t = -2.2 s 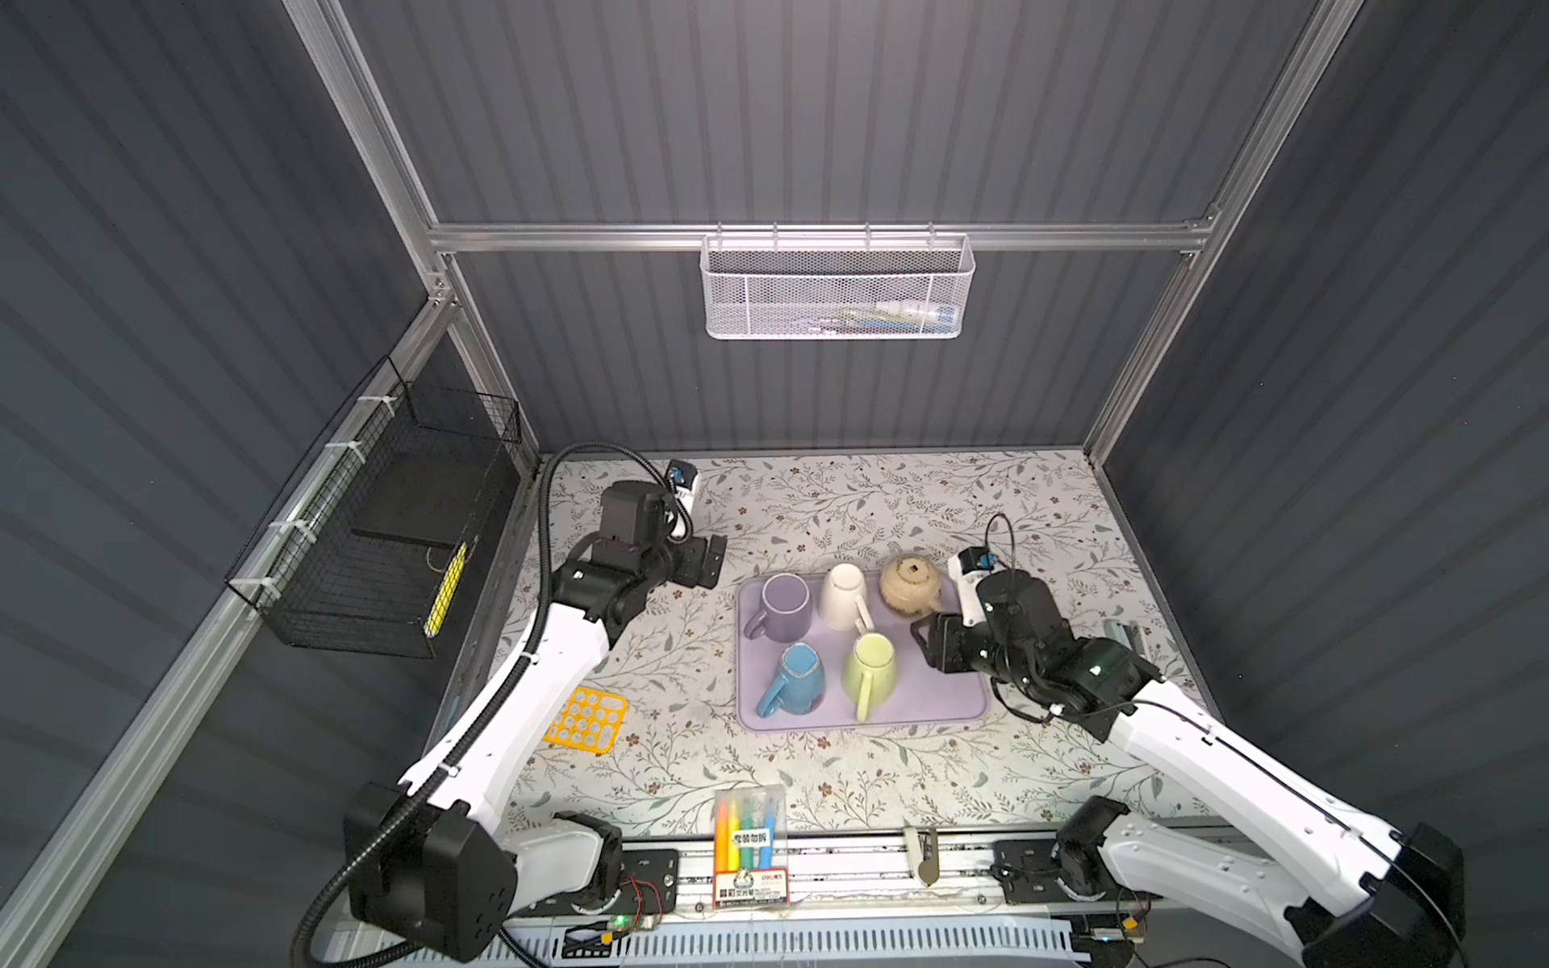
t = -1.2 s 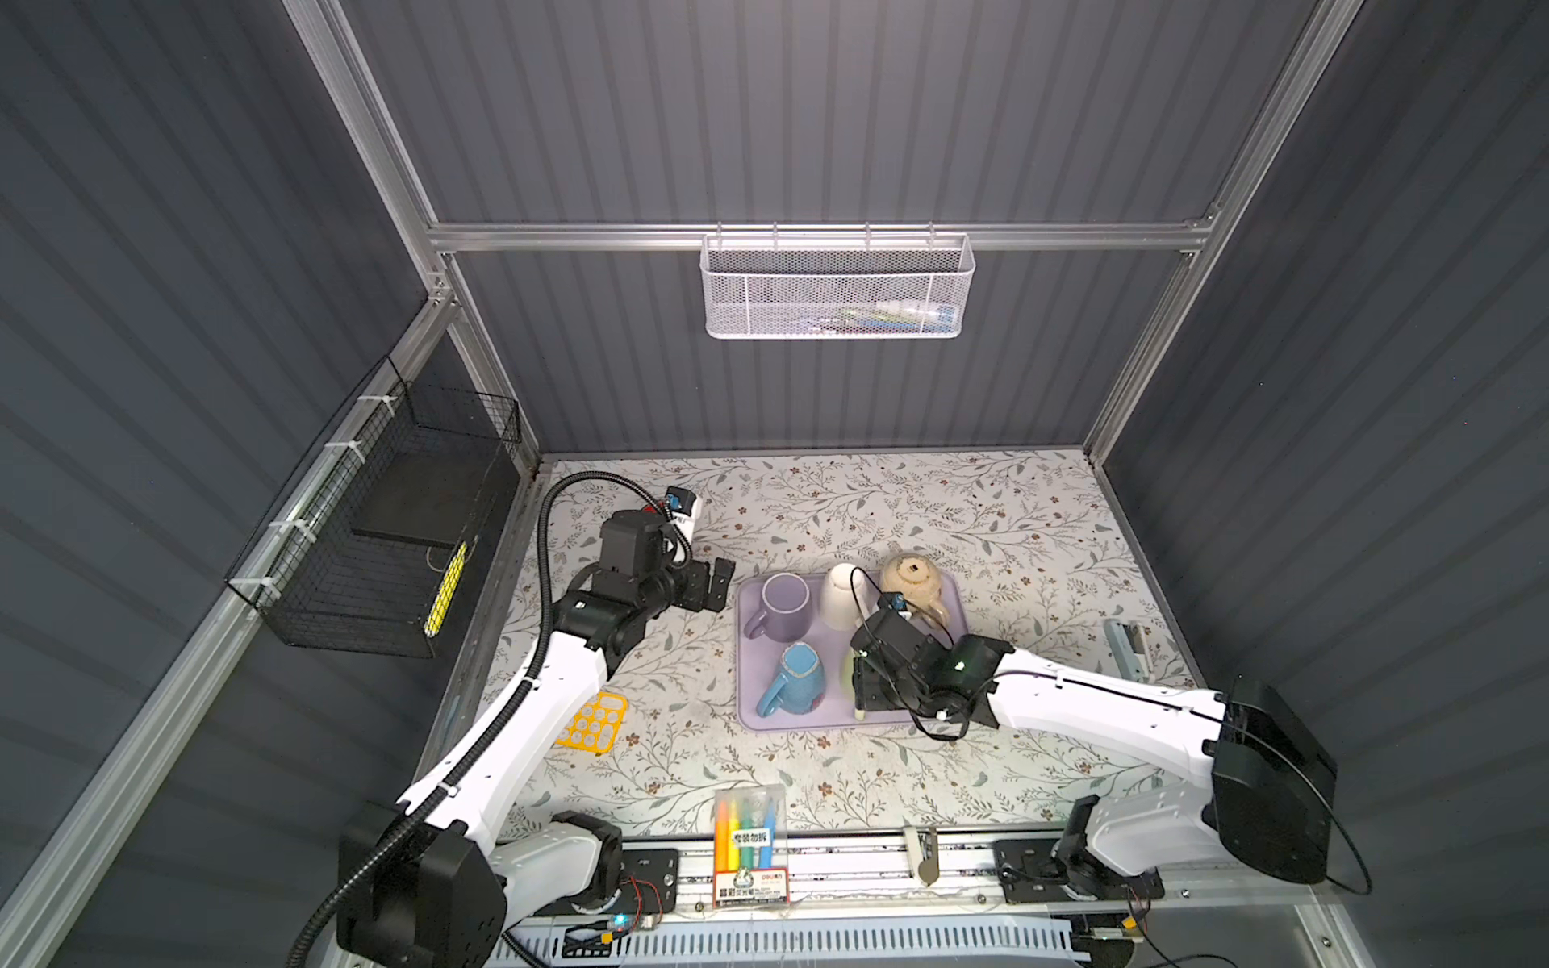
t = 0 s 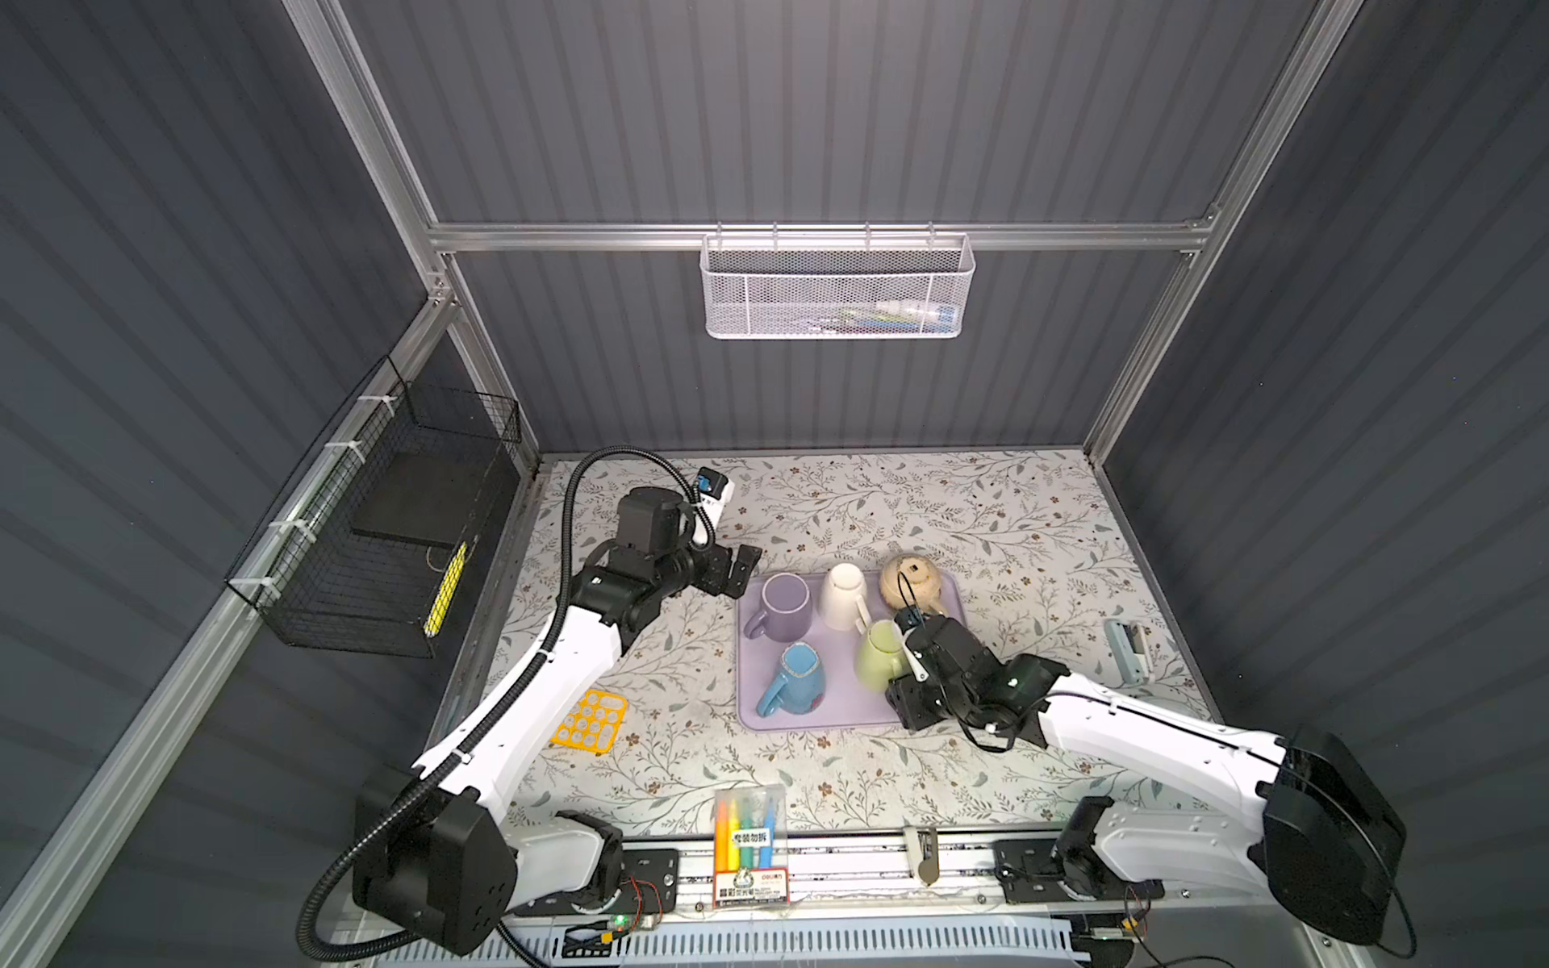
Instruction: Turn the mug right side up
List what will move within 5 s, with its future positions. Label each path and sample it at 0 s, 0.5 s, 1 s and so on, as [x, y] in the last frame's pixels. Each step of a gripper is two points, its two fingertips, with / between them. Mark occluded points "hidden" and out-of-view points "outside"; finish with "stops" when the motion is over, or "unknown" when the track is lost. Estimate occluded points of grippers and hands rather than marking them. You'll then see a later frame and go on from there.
light green mug: [883, 656] [881, 656] [881, 656] [881, 656] [881, 654] [889, 642] [911, 607] [918, 570] [916, 543] [901, 533] [895, 526]
robot's left gripper: [702, 528]/[757, 553] [704, 534]/[754, 555] [704, 539]/[753, 560] [706, 539]/[754, 560] [708, 540]/[754, 561] [715, 541]/[760, 562] [748, 544]/[789, 565] [792, 542]/[828, 563] [837, 549]/[867, 567] [867, 549]/[889, 567] [884, 540]/[900, 556]
robot's right gripper: [885, 692]/[914, 680] [882, 693]/[909, 682] [883, 695]/[902, 687] [889, 688]/[896, 685] [891, 690]/[897, 687] [895, 676]/[902, 673] [916, 641]/[922, 640] [920, 600]/[925, 600] [902, 576]/[907, 575] [888, 573]/[891, 572] [880, 569]/[883, 568]

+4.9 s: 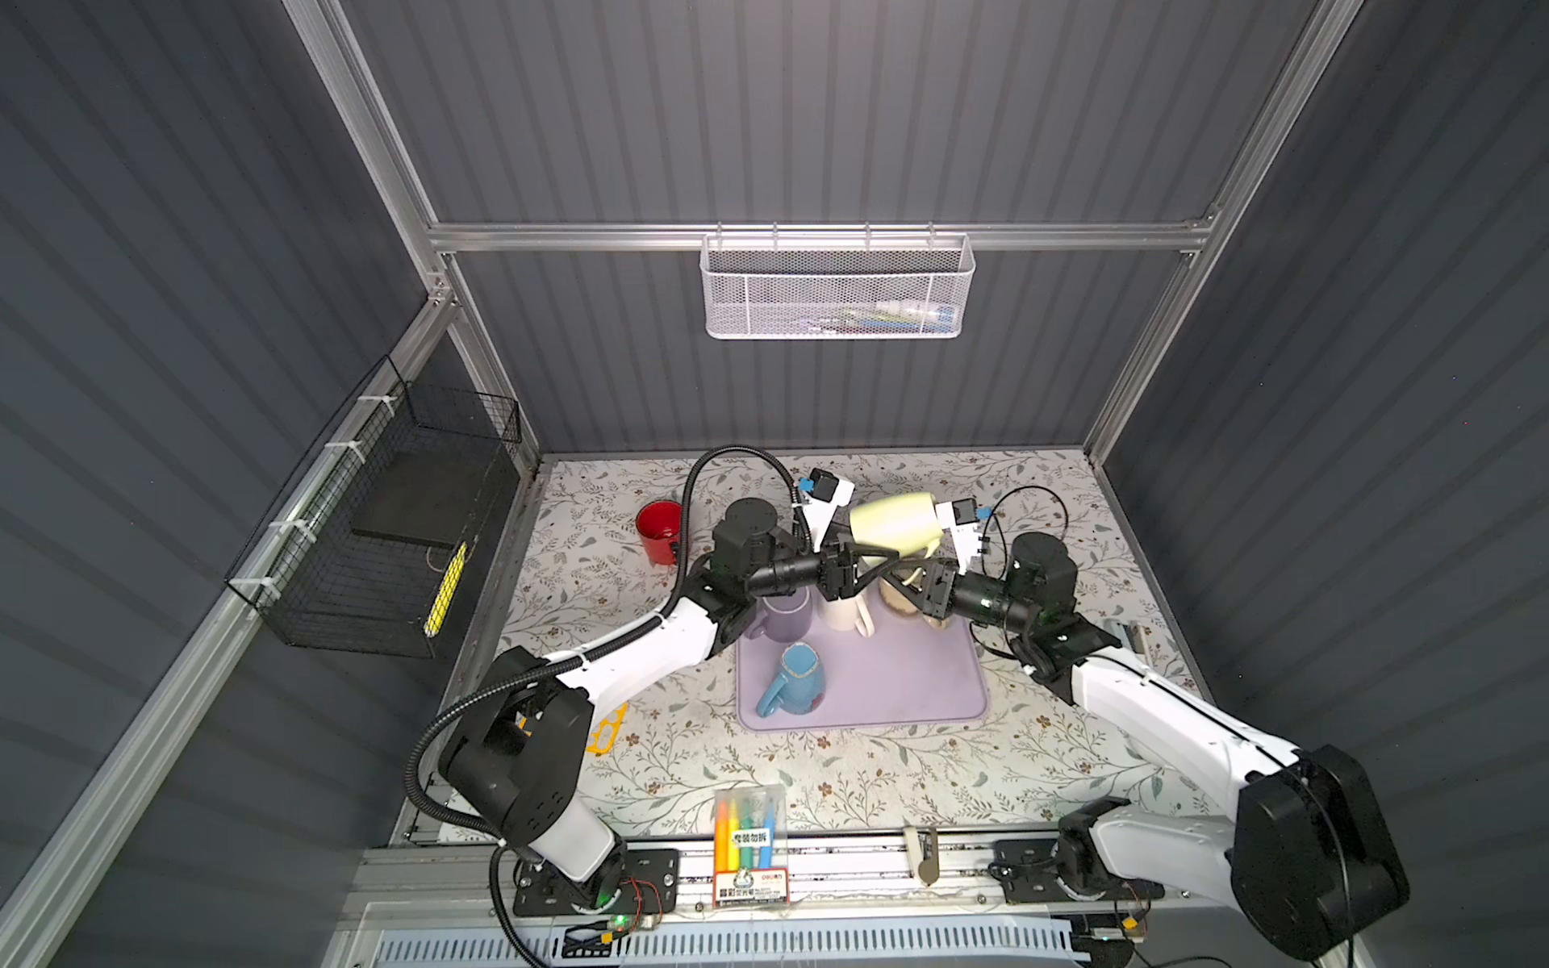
light green mug: [895, 528] [894, 522] [893, 515] [893, 511] [885, 513] [880, 519] [859, 516] [835, 506] [804, 487] [767, 476] [736, 468]
robot's left gripper: [882, 541]/[899, 557] [888, 537]/[900, 549] [891, 534]/[899, 543] [895, 531]/[900, 537] [892, 529]/[894, 531] [887, 532]/[890, 534] [865, 527]/[868, 530] [838, 525]/[842, 527] [802, 494]/[806, 496] [771, 476]/[776, 478] [749, 452]/[753, 454]

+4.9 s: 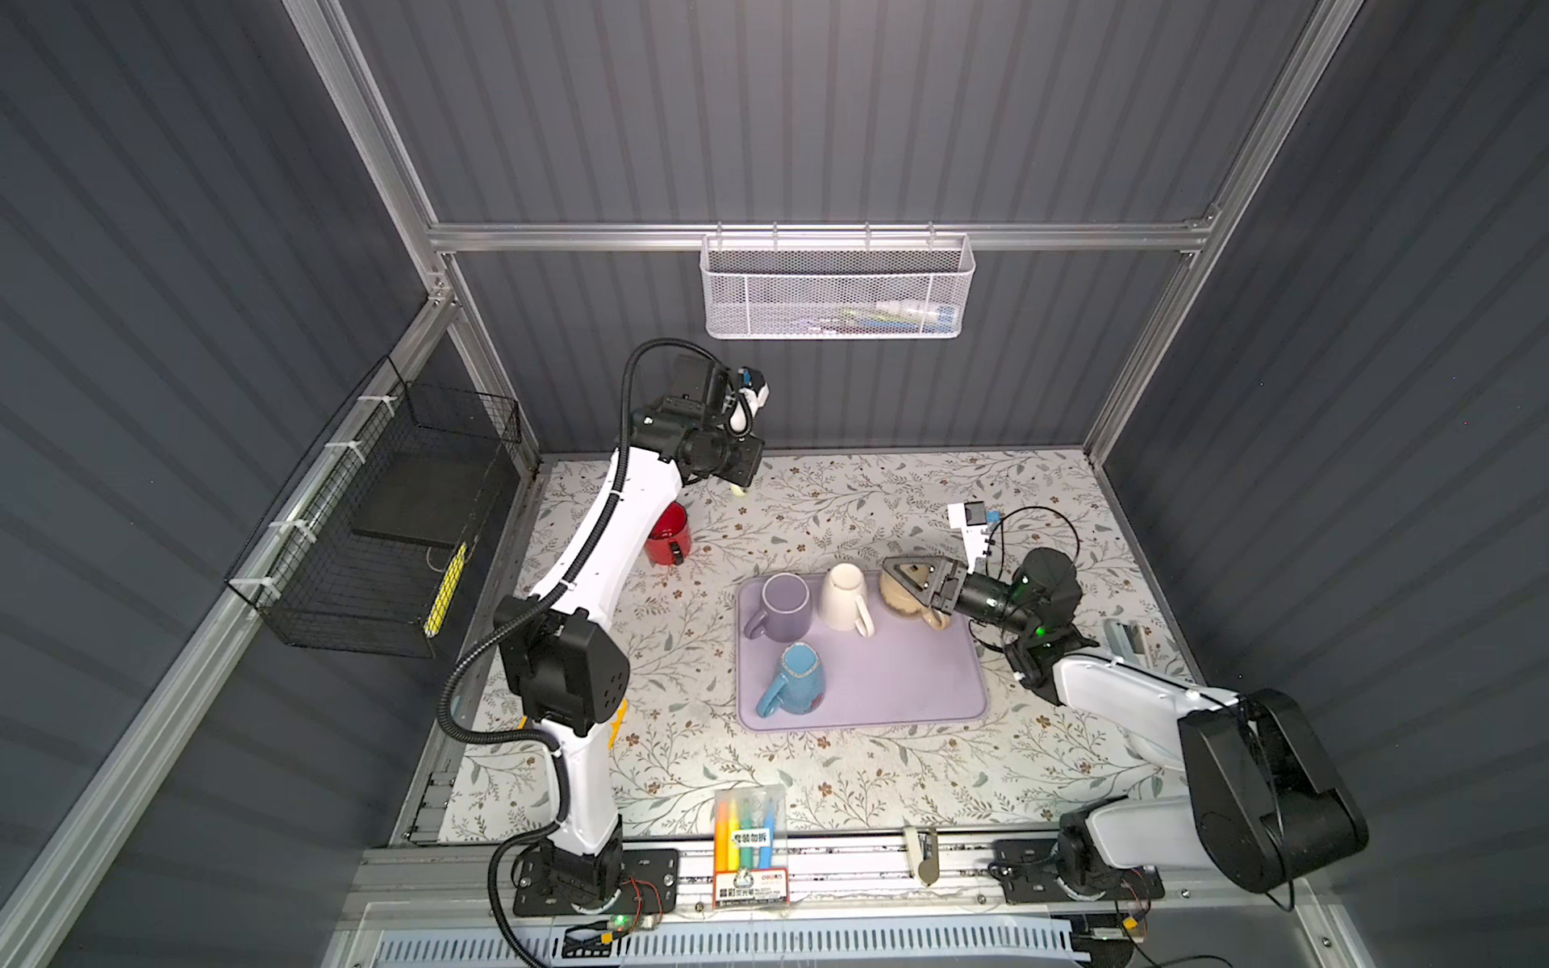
light green mug: [738, 467] [725, 472] [712, 476] [713, 481] [722, 495] stops
robot's left gripper: [751, 458]/[756, 460] [739, 441]/[744, 443] [719, 467]/[723, 469] [724, 476]/[728, 477] [732, 493]/[736, 495] [729, 502]/[733, 504] [728, 515]/[732, 517] [718, 511]/[737, 520] [715, 495]/[743, 508] [718, 475]/[750, 492] [715, 455]/[752, 477]

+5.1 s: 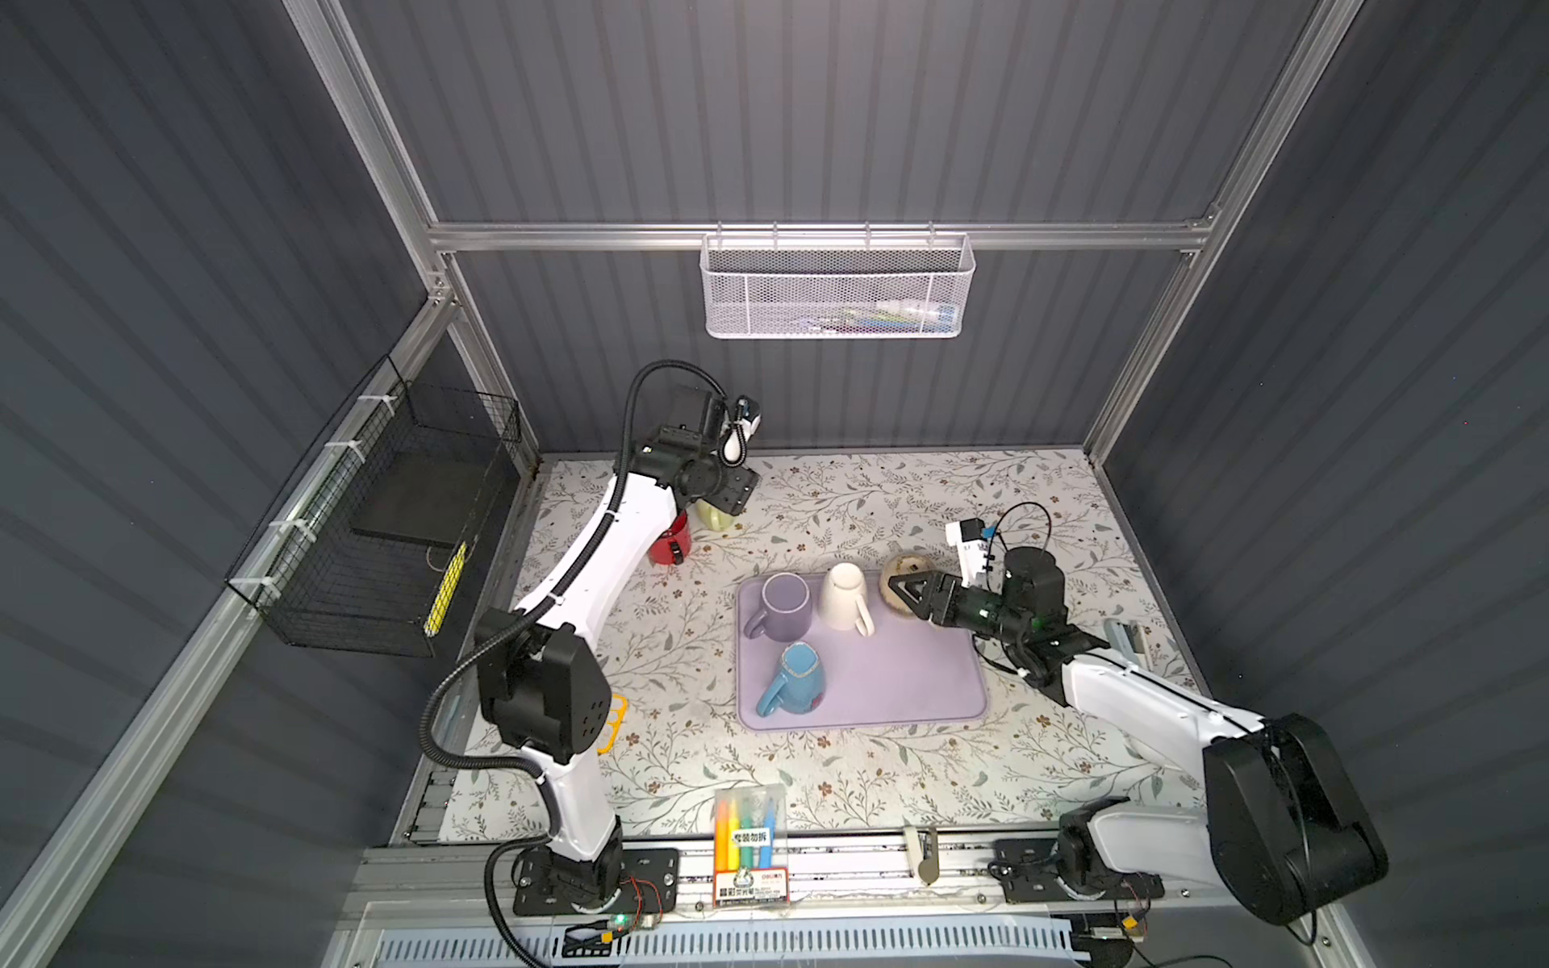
blue mug: [794, 680] [794, 680] [794, 680] [794, 680] [797, 680] [800, 679] [801, 676] [801, 675] [802, 675] [808, 670] [819, 657]
robot's left gripper: [710, 466]/[748, 488] [682, 535]/[725, 559] [724, 600]/[761, 632] [745, 652]/[773, 688] [761, 675]/[787, 711] [762, 684]/[785, 718] [774, 682]/[790, 705] [771, 687]/[782, 703] stops

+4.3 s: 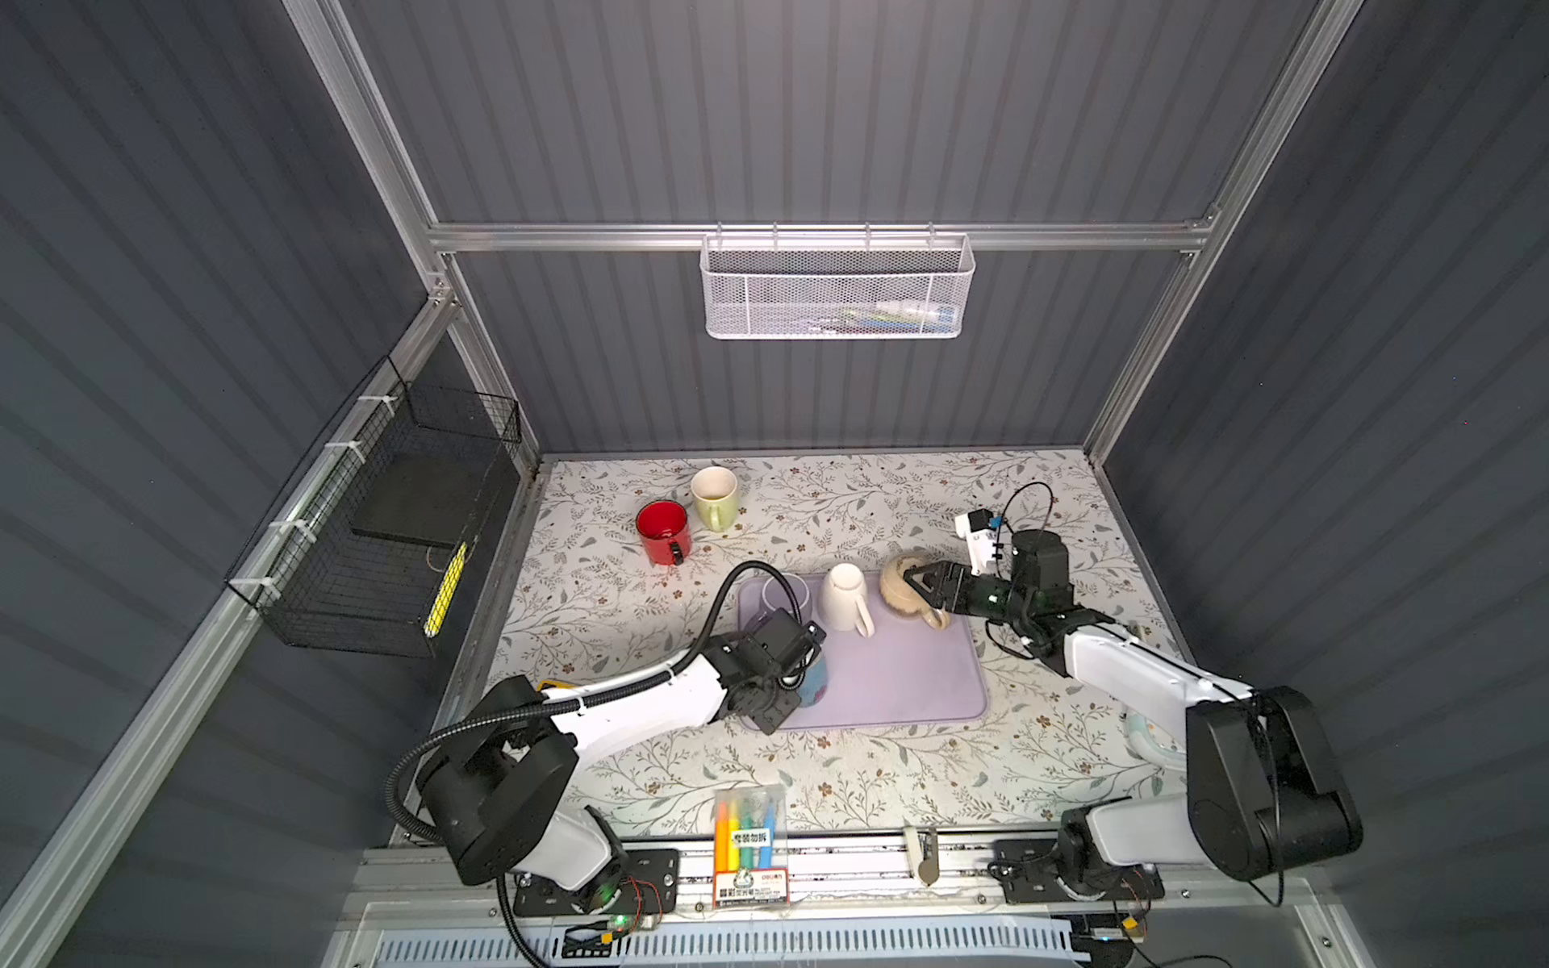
blue mug: [804, 675] [815, 662] [826, 649] [835, 626] [841, 586] [847, 547] [857, 543] [864, 537] [867, 537] [869, 543] [873, 556]
robot's left gripper: [767, 689]/[778, 701] [768, 692]/[774, 699] [785, 678]/[791, 685] [800, 637]/[807, 642] [814, 598]/[820, 602] [831, 575]/[836, 578] [842, 575]/[848, 579] [853, 570]/[858, 573] [860, 570]/[865, 573] [856, 572]/[867, 577] [828, 561]/[853, 574]
robot's right gripper: [907, 574]/[924, 575] [907, 574]/[924, 575] [912, 569]/[929, 570] [927, 575]/[943, 578] [924, 579]/[936, 579] [911, 588]/[915, 578] [883, 578]/[884, 563] [875, 567]/[874, 555] stops

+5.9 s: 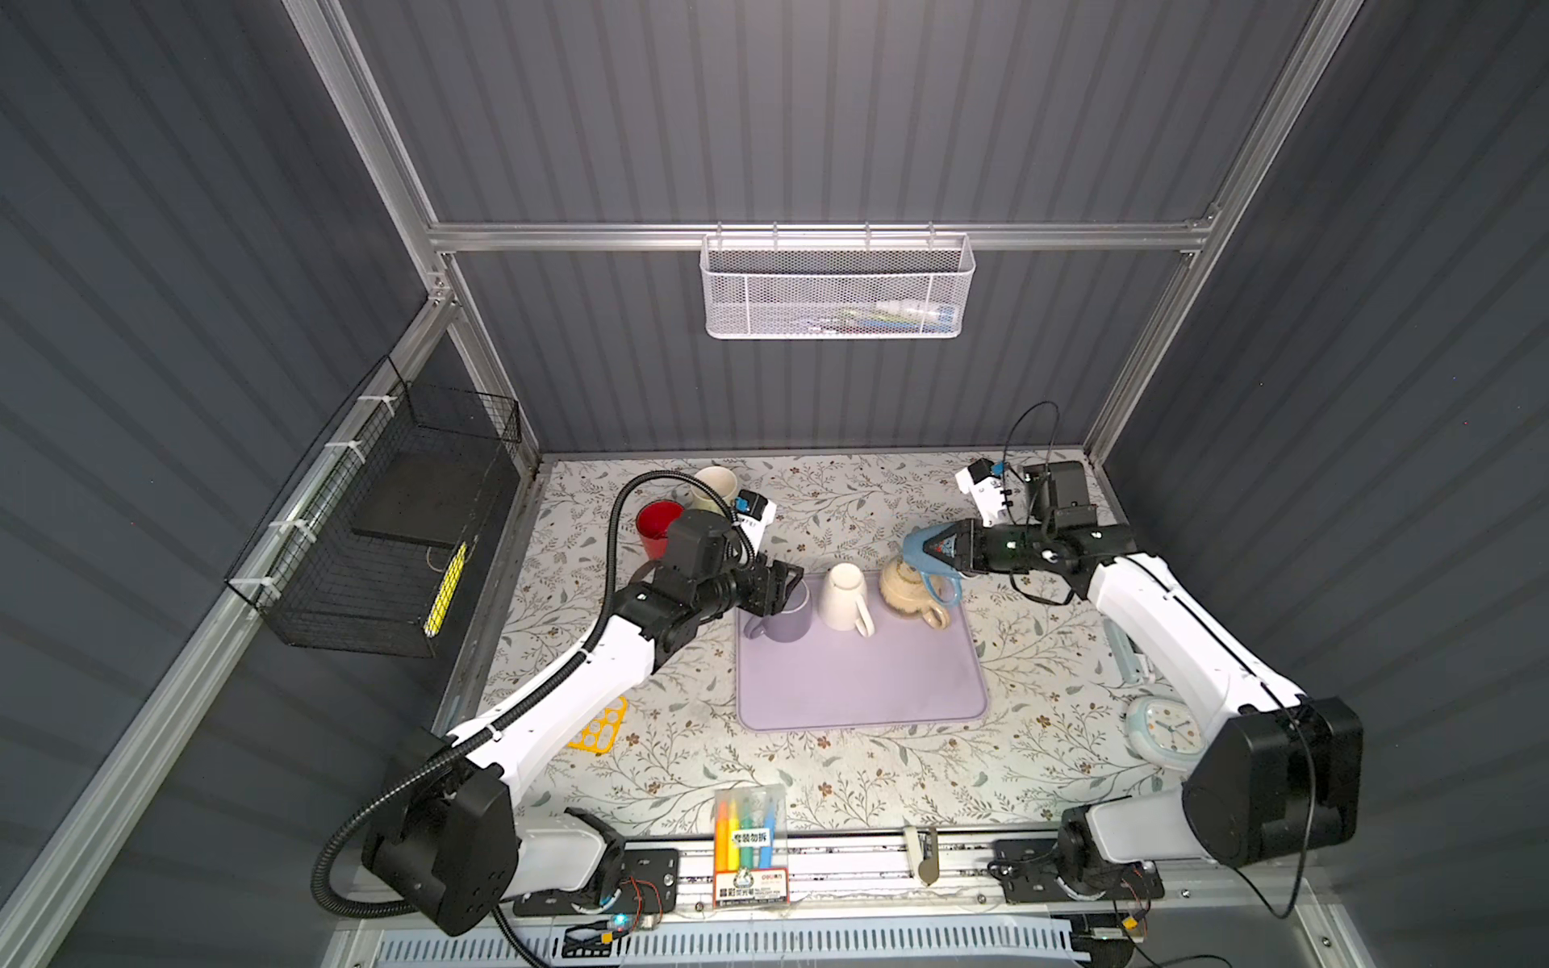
blue mug: [937, 554] [985, 549] [1013, 540] [1013, 533] [1009, 529] stops
robot's left gripper: [767, 561]/[800, 573] [742, 572]/[777, 587] [725, 584]/[761, 599] [711, 594]/[747, 607] [684, 607]/[723, 619] [680, 610]/[718, 622] [680, 610]/[718, 622] [679, 609]/[718, 621] [687, 600]/[726, 613] [712, 586]/[749, 601] [730, 566]/[766, 582]
robot's right gripper: [925, 546]/[928, 546] [968, 532]/[972, 532] [994, 525]/[998, 525] [995, 518]/[998, 518] [991, 524]/[994, 524] [988, 522]/[999, 521] [987, 510]/[998, 509] [980, 509]/[993, 509] [994, 484]/[1010, 483] [972, 550]/[992, 547] [921, 600]/[946, 590]

